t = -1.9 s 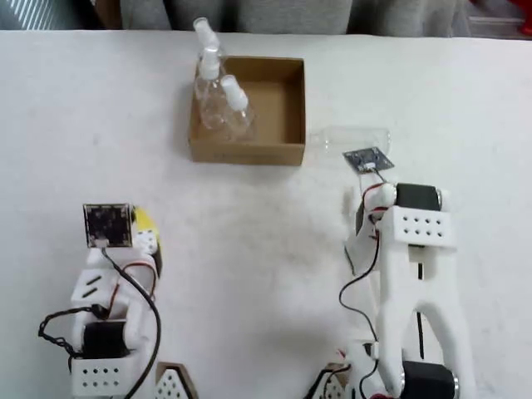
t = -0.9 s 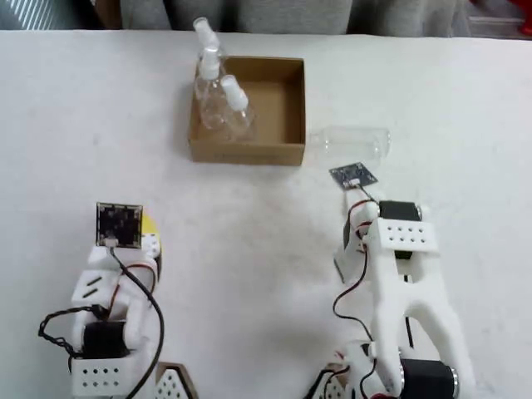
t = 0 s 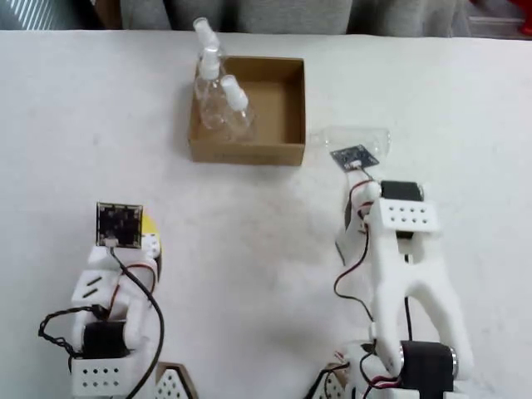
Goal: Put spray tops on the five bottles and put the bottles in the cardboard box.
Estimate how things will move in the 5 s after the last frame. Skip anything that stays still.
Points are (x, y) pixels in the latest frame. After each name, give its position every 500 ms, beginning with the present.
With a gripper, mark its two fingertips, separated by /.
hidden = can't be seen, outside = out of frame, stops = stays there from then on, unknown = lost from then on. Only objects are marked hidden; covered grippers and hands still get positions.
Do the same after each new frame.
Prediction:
cardboard box: (248, 111) (248, 111) (247, 111) (247, 111) (245, 110) (237, 110) (237, 110) (235, 112) (235, 115) stops
capped spray bottle: (238, 111) (238, 111) (237, 110) (237, 110) (234, 109) (223, 106) (223, 106) (223, 108) (224, 114) (224, 119) (224, 122)
capped spray bottle: (211, 91) (211, 91) (211, 91) (211, 91) (210, 91) (202, 90) (202, 90) (203, 90) (202, 92) (200, 97) (199, 100)
capped spray bottle: (212, 60) (212, 60) (212, 60) (212, 60) (211, 59) (205, 57) (205, 57) (207, 58) (206, 62) (203, 66) (201, 67)
right gripper: (356, 238)/(372, 234) (349, 185)/(366, 180) (330, 166)/(345, 162) (310, 148)/(324, 145) (294, 133)/(307, 131) (291, 133)/(303, 131) (291, 133)/(303, 131) (290, 137)/(301, 133) (289, 140)/(301, 135) (288, 144)/(300, 138) (288, 145)/(300, 138)

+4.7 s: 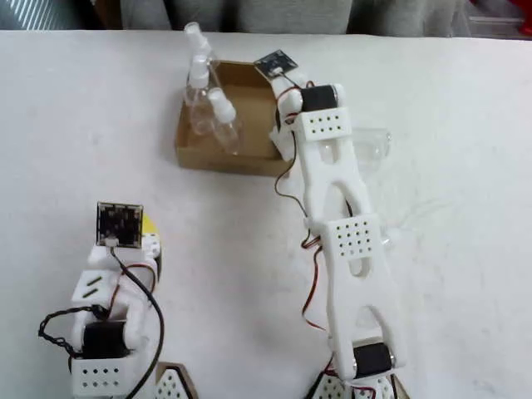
cardboard box: (234, 118) (234, 119) (234, 119) (234, 127) (234, 132) (233, 138) (234, 141) stops
capped spray bottle: (224, 121) (224, 123) (224, 123) (224, 131) (223, 135) (221, 142) stops
capped spray bottle: (199, 98) (199, 101) (199, 101) (197, 107) (198, 111) (194, 120) (194, 124) stops
capped spray bottle: (203, 65) (200, 69) (200, 69) (199, 75) (202, 78) (195, 87) (193, 93) stops
right gripper: (288, 145)/(300, 138) (288, 145)/(300, 139) (288, 145)/(300, 139) (288, 154)/(299, 147) (287, 160)/(298, 154) (288, 164)/(299, 156) (289, 165)/(300, 157) (288, 155)/(304, 146) (295, 152)/(313, 143) (318, 180)/(335, 171) (341, 214)/(358, 206)

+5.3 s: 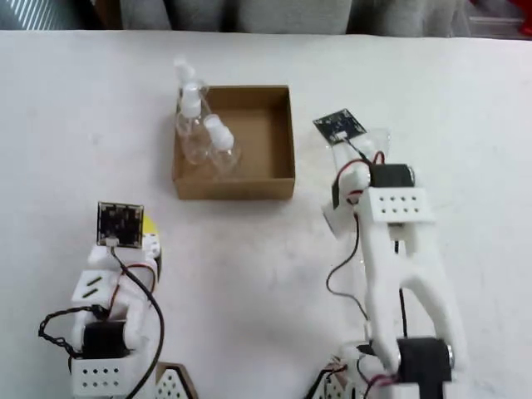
clear plastic bottle: (366, 254) (366, 254) (366, 254) (366, 254) (351, 268) (326, 293) (332, 294) stops
left gripper: (133, 209)/(140, 209) (133, 209)/(140, 209) (133, 209)/(140, 209) (133, 209)/(140, 209) (133, 210)/(140, 211) (134, 212)/(141, 213) (130, 218)/(136, 218) (130, 218)/(136, 218) (141, 218)/(147, 218) (162, 214)/(167, 214) (188, 233)/(202, 232)
right gripper: (343, 211)/(359, 203) (341, 196)/(359, 189) (345, 188)/(361, 183) (359, 166)/(373, 163) (352, 174)/(365, 170) (326, 208)/(339, 202) (255, 250)/(267, 241) (235, 254)/(252, 243) (274, 237)/(293, 228) (322, 213)/(341, 209) (329, 210)/(348, 207)

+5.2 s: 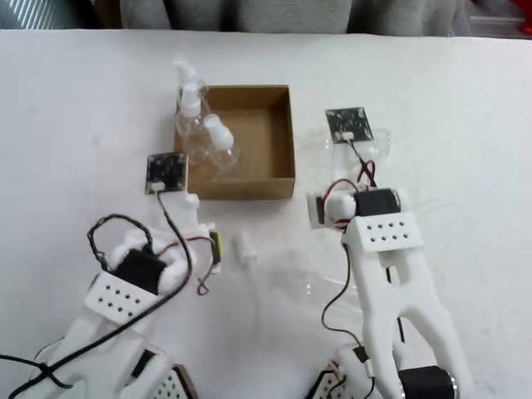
left gripper: (198, 241)/(214, 239) (218, 249)/(253, 243) (226, 251)/(262, 245) (231, 251)/(261, 246) (234, 251)/(261, 243) (234, 251)/(266, 239) (236, 250)/(254, 245) (205, 235)/(220, 232) (189, 222)/(204, 218) stops
right gripper: (329, 210)/(348, 207) (329, 210)/(348, 207) (328, 211)/(347, 207) (327, 211)/(346, 208) (327, 211)/(346, 208) (327, 211)/(346, 208) (327, 211)/(346, 208) (318, 240)/(336, 229) (324, 274)/(340, 253) (320, 302)/(335, 270) (316, 311)/(327, 273)

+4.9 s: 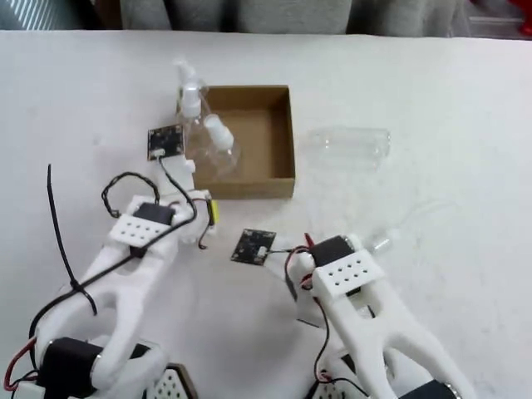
white spray top with tube: hidden hidden hidden hidden hidden hidden hidden hidden hidden (177, 155) (139, 97)
clear plastic bottle: hidden hidden hidden hidden hidden hidden (385, 91) (369, 107) (308, 157) (272, 196) (255, 214)
left gripper: (188, 222)/(203, 218) (188, 222)/(203, 218) (188, 222)/(203, 218) (188, 222)/(203, 218) (188, 223)/(203, 219) (188, 224)/(203, 220) (188, 225)/(203, 221) (188, 225)/(203, 221) (188, 225)/(203, 221) (171, 167)/(191, 161) (120, 89)/(153, 79)
right gripper: (316, 311)/(327, 273) (316, 309)/(325, 275) (318, 307)/(329, 276) (327, 278)/(347, 254) (341, 205)/(368, 188) (355, 132)/(390, 122) (364, 77)/(405, 77) (349, 96)/(389, 109) (284, 148)/(324, 144) (246, 192)/(285, 179) (229, 212)/(264, 195)

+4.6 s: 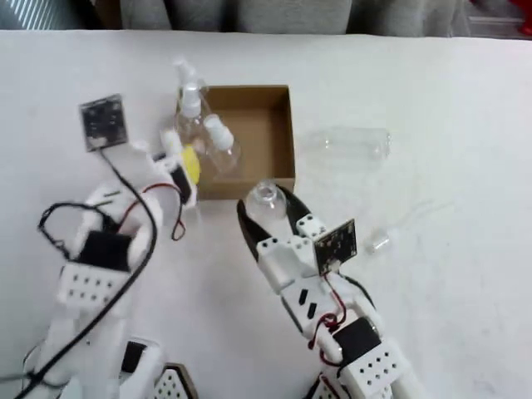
white spray top with tube: (177, 155) (130, 82) (141, 62) (193, 79) (225, 101) (229, 132) (241, 152) (256, 167) (257, 182) (255, 190) (257, 190)
clear plastic bottle: (267, 203) (253, 217) (248, 222) (250, 220) (253, 218) (255, 217) (261, 214) (263, 214) (261, 216) stops
left gripper: (166, 153)/(188, 145) (109, 73)/(145, 63) (118, 51)/(159, 41) (171, 68)/(211, 60) (206, 90)/(243, 85) (211, 122)/(245, 118) (226, 145)/(257, 144) (243, 162)/(273, 163) (245, 176)/(275, 181) (244, 185)/(274, 191) (244, 183)/(275, 190)
right gripper: (240, 199)/(278, 185) (226, 216)/(261, 197) (222, 221)/(255, 201) (225, 218)/(258, 199) (227, 217)/(261, 198) (228, 216)/(263, 197) (235, 213)/(270, 194) (238, 213)/(273, 194) (234, 213)/(271, 196) stops

